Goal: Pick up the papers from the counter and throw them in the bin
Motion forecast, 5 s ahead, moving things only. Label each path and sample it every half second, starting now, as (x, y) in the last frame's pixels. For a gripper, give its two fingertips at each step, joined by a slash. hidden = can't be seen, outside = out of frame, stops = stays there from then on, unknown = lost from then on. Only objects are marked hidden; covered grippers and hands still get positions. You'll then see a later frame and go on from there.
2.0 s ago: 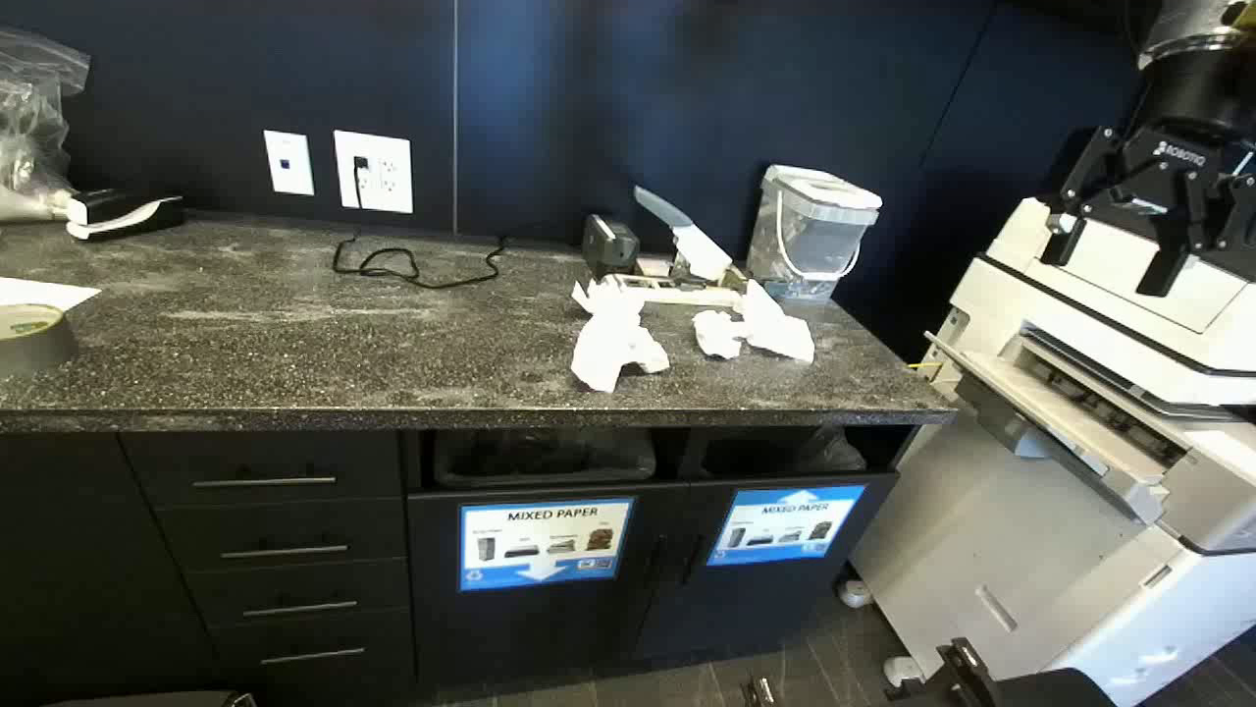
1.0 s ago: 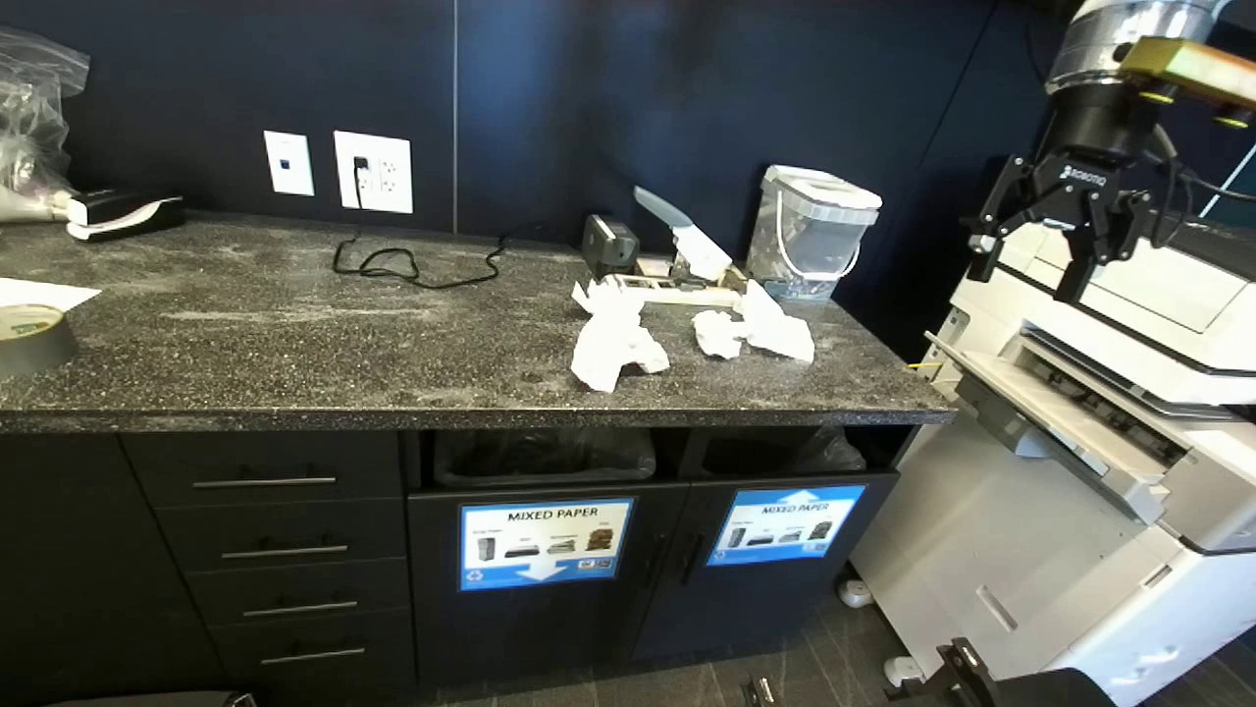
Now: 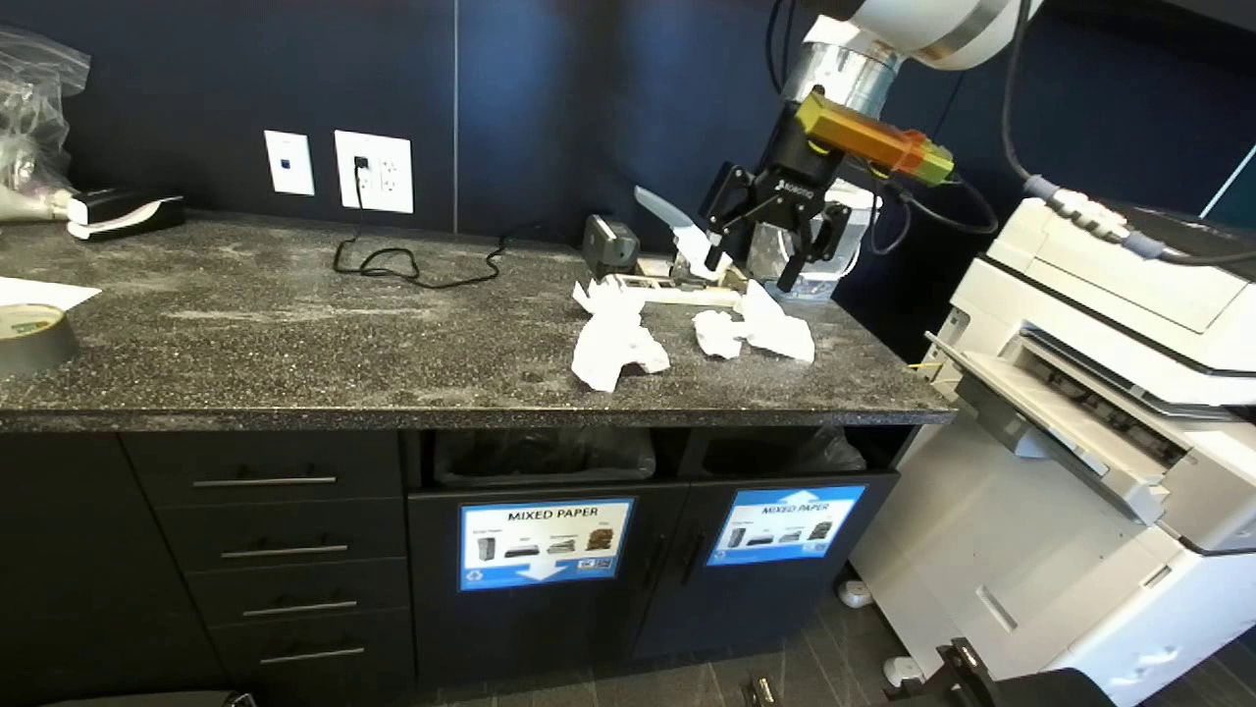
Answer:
large crumpled white paper: (614, 350) (614, 350) (614, 350) (614, 350) (616, 350) (620, 351) (622, 349) (618, 361) (618, 362) (618, 364) (613, 376)
gripper: (783, 287)/(715, 270) (717, 303)/(650, 286) (685, 321)/(625, 306) (665, 335)/(611, 321) (651, 347)/(599, 334) (647, 346)/(595, 334) (663, 320)/(611, 312) (674, 317)/(618, 306) (671, 326)/(620, 308) (644, 346)/(607, 327) (624, 378)/(594, 355)

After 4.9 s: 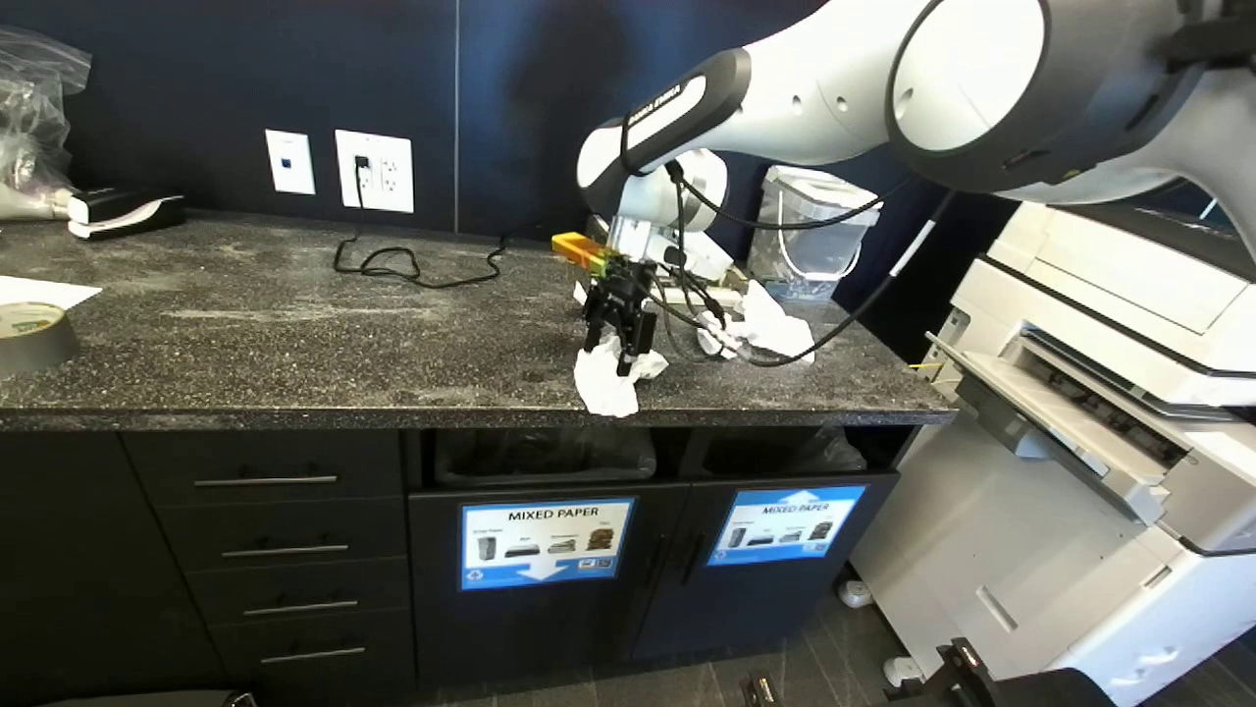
large crumpled white paper: (612, 375) (615, 379) (622, 375) (654, 384) (702, 395) (739, 416) (755, 446) (764, 467) (766, 472) (764, 472) (757, 464)
gripper: (624, 374)/(594, 352) (627, 386)/(602, 367) (630, 382)/(620, 376) (656, 386)/(649, 384) (707, 398)/(698, 396) (735, 407)/(726, 406) (750, 428)/(742, 427) (755, 473)/(746, 473) (765, 495)/(758, 495) (755, 475)/(748, 475) (747, 464)/(741, 463)

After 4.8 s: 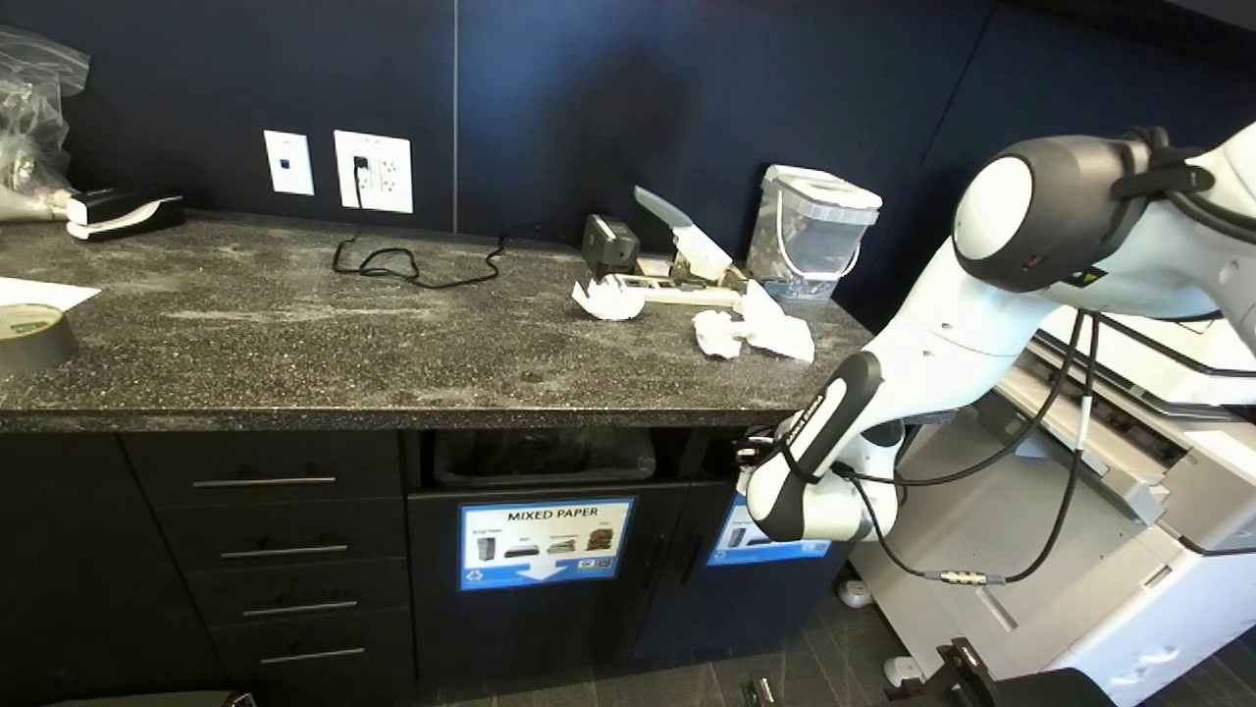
gripper: (749, 464)/(743, 463) (747, 463)/(740, 463) (742, 460)/(736, 459) (739, 450)/(734, 449) (741, 452)/(730, 451) (755, 453)/(720, 450) (765, 452)/(724, 451) (773, 433)/(732, 435) (775, 443)/(734, 445) (787, 468)/(744, 472) (810, 455)/(765, 461)

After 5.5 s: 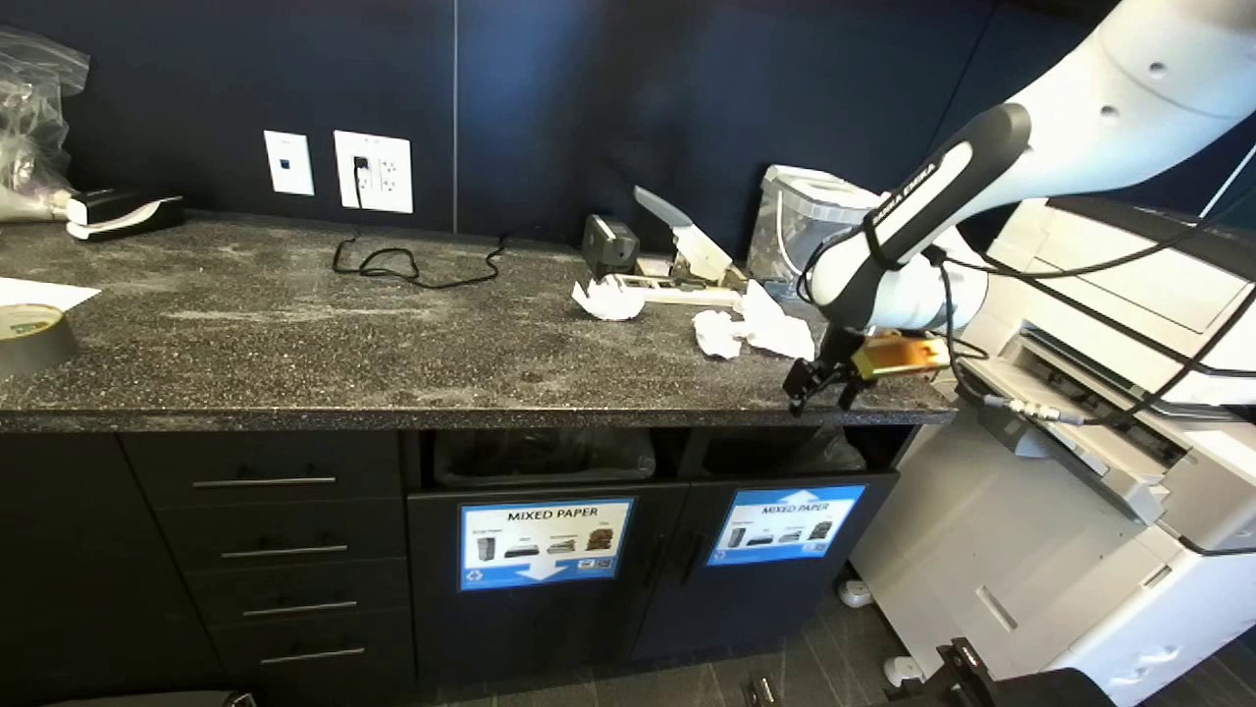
gripper: (841, 405)/(797, 412) (811, 328)/(768, 330) (763, 308)/(722, 308) (743, 318)/(702, 317) (744, 330)/(699, 323) (738, 339)/(693, 330) (727, 346)/(695, 339) (714, 343)/(705, 342) (704, 341)/(700, 341) (699, 335)/(695, 335) (718, 360)/(715, 361)

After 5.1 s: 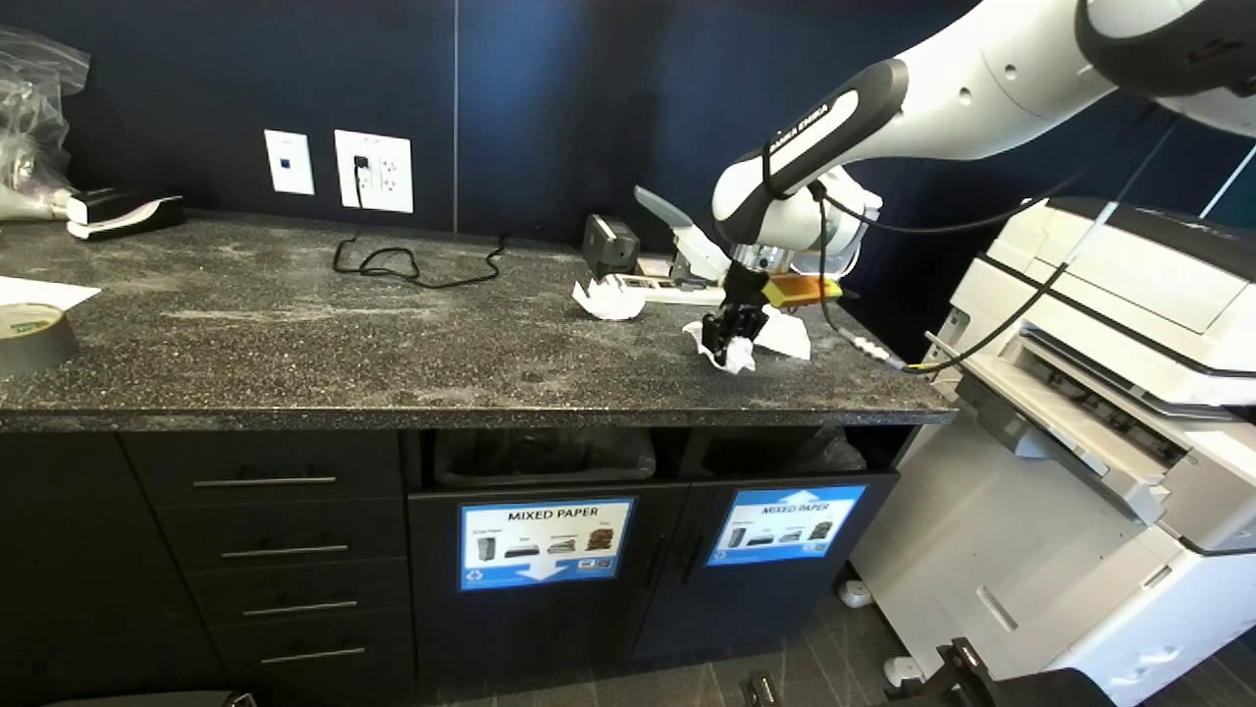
small crumpled white paper: (724, 350) (746, 370) (768, 390) (787, 415) (791, 454) (778, 480) (767, 479) (766, 466) (764, 455) stops
gripper: (724, 364)/(720, 365) (753, 387)/(749, 389) (772, 409)/(768, 410) (785, 430)/(781, 431) (791, 468)/(786, 469) (770, 501)/(765, 501) (758, 490)/(754, 491) (759, 466)/(754, 467) stops

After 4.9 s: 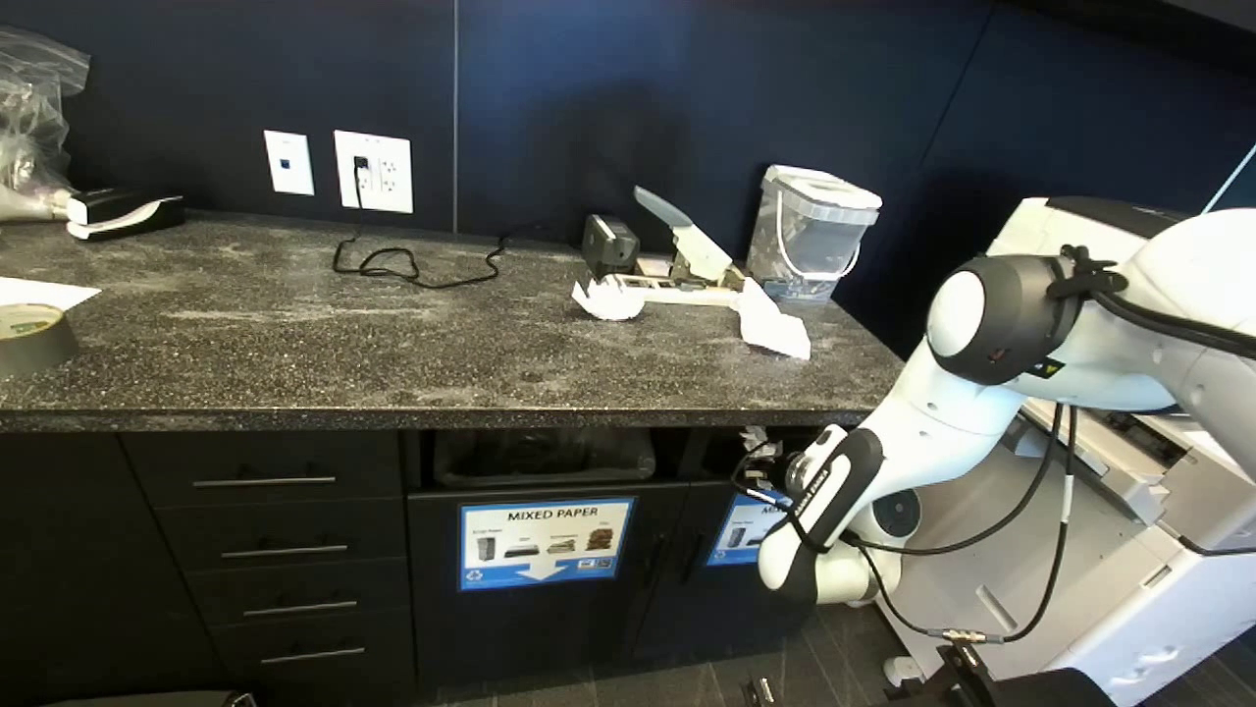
gripper: (752, 461)/(748, 462) (754, 459)/(749, 460) (753, 427)/(748, 427) (745, 425)/(741, 425) (743, 443)/(739, 443) (744, 449)/(740, 449) (754, 450)/(731, 449) (772, 450)/(732, 448) (788, 448)/(746, 446) (804, 448)/(760, 446) (840, 434)/(793, 437)

